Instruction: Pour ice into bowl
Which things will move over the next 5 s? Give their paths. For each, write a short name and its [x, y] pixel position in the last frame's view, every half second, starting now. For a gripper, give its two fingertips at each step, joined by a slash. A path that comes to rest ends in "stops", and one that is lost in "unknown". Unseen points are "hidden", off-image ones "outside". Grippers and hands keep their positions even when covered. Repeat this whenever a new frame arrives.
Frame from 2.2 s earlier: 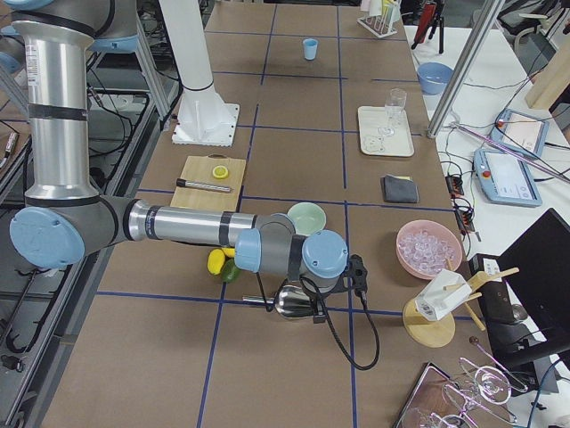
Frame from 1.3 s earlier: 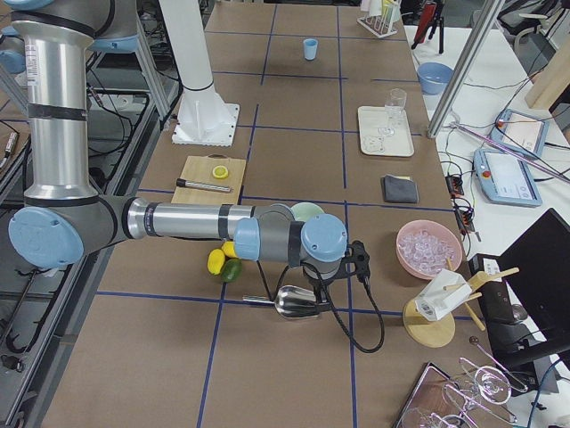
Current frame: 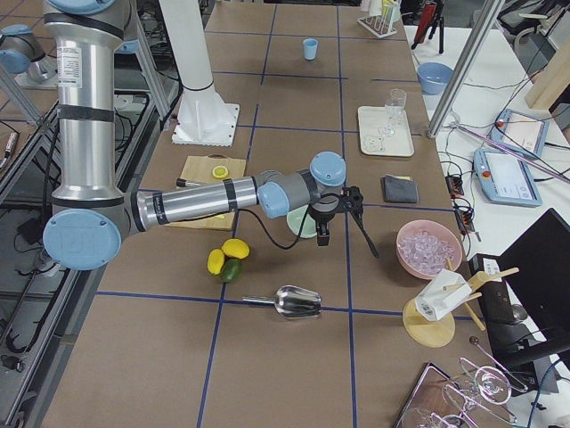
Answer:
light green bowl: [306, 218] [306, 218] [306, 213] [305, 204] [305, 195] [307, 158] [310, 114] [311, 102] [313, 95] stops
robot's left gripper: outside/[325, 1] [317, 9]/[314, 15] [313, 9]/[311, 16] [313, 8]/[310, 15] [312, 9]/[309, 16] [310, 15]/[307, 23] [304, 18]/[302, 27] [300, 27]/[299, 36] [300, 28]/[299, 37] [300, 29]/[300, 39] [302, 35]/[301, 44]
robot's right gripper: [318, 216]/[321, 242] [312, 213]/[311, 237] [306, 219]/[303, 241] [302, 223]/[300, 235] [299, 212]/[299, 213] [308, 170]/[308, 171] [304, 121]/[304, 122] [301, 104]/[301, 104] [310, 97]/[310, 98] [310, 98]/[308, 101] [313, 88]/[307, 100]

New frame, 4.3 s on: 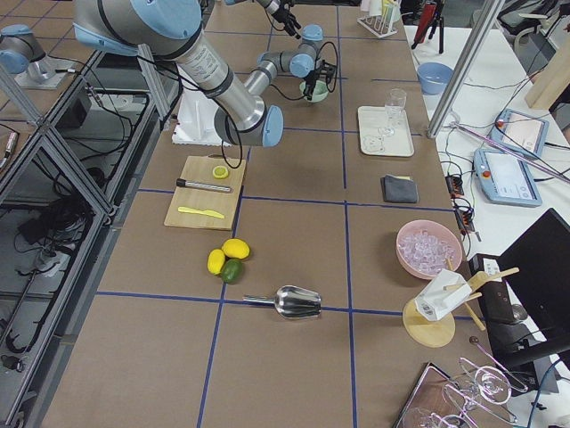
robot's left gripper: [300, 28]/[299, 38] [301, 34]/[301, 43] [305, 35]/[305, 44] [308, 40]/[308, 50] [309, 45]/[309, 55] [309, 45]/[309, 56] [310, 47]/[310, 54] [314, 42]/[314, 49] [318, 39]/[316, 47] [321, 47]/[318, 56] [323, 54]/[320, 64]
robot's right gripper: [309, 99]/[309, 100] [312, 92]/[307, 102] [316, 83]/[308, 96] [318, 79]/[311, 90] [321, 77]/[315, 89] [322, 77]/[317, 89] [323, 79]/[318, 91] [321, 85]/[316, 98] [315, 104]/[312, 119] [310, 122]/[309, 138] [312, 139]/[311, 155]

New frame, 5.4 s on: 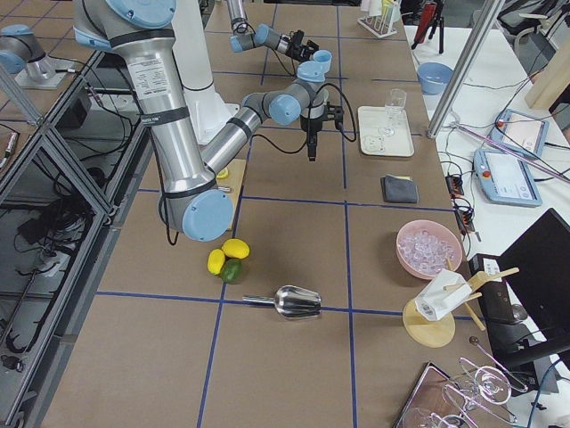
robot's left gripper: [325, 57]/[321, 69] [326, 57]/[321, 70] [329, 52]/[324, 66] [328, 51]/[324, 64] [326, 53]/[322, 64] [326, 54]/[322, 63] [326, 52]/[323, 59] [326, 52]/[324, 59] [326, 52]/[324, 59] [326, 48]/[324, 58] [324, 45]/[323, 57]
robot's right gripper: [312, 143]/[312, 160] [312, 141]/[312, 159] [314, 140]/[313, 158] [316, 136]/[315, 154] [315, 135]/[314, 153] stops

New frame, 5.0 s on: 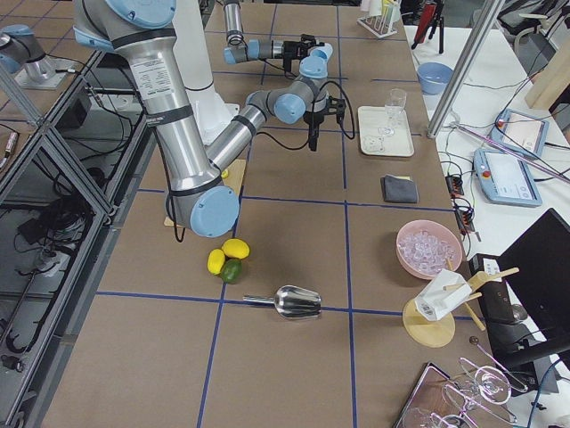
light blue cup: [323, 53] [321, 56] [320, 57] [319, 56] [318, 50] [318, 43] [318, 39] [319, 38] [318, 42] [318, 47] [317, 52]
robot's left gripper: [324, 45]/[323, 57] [323, 49]/[320, 64] [322, 52]/[319, 66] [322, 54]/[318, 66] [321, 55]/[318, 64] [320, 48]/[317, 57] [320, 31]/[318, 41] [321, 32]/[319, 41] [321, 40]/[319, 49] [319, 48]/[316, 56] [318, 50]/[316, 57]
robot's right gripper: [315, 131]/[313, 150] [316, 129]/[314, 147] [316, 129]/[314, 147] [317, 128]/[315, 146] [318, 128]/[316, 146] [316, 127]/[314, 145] [314, 120]/[311, 137] [313, 113]/[309, 130] [312, 108]/[308, 124] stops

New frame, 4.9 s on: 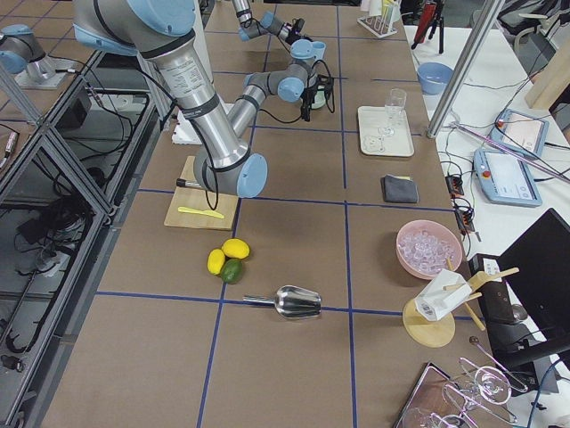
light green bowl: [313, 96] [313, 96] [313, 96] [313, 96] [313, 96] [313, 96] [313, 96] [313, 94] [312, 89] [310, 101] [308, 142]
robot's left gripper: [318, 50]/[315, 57] [319, 47]/[315, 57] [319, 45]/[315, 54] [318, 37]/[313, 46] [324, 28]/[320, 37] [331, 17]/[326, 27] [336, 8]/[331, 19] [342, 4]/[337, 15] outside/[338, 11] outside/[332, 8] outside
robot's right gripper: [312, 104]/[307, 120] [311, 103]/[307, 120] [310, 104]/[306, 120] [309, 105]/[304, 121] [308, 99]/[304, 115] [314, 94]/[310, 108] [313, 99]/[310, 110] [309, 104]/[309, 105] [309, 92]/[309, 93] [306, 104]/[306, 105] [309, 143]/[308, 144]

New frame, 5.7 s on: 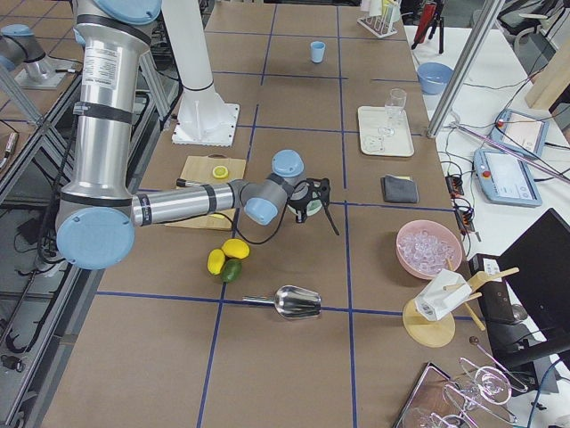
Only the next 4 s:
light green bowl: [305, 203] [303, 223] [302, 236] [302, 234] hidden hidden hidden hidden [302, 234]
robot's right gripper: [305, 216]/[305, 217] [300, 244]/[300, 246] [302, 249]/[300, 266] [309, 261]/[311, 287] [316, 267]/[322, 297] [313, 268]/[316, 301] [313, 268]/[315, 302] [310, 271]/[311, 304] [307, 273]/[308, 306]

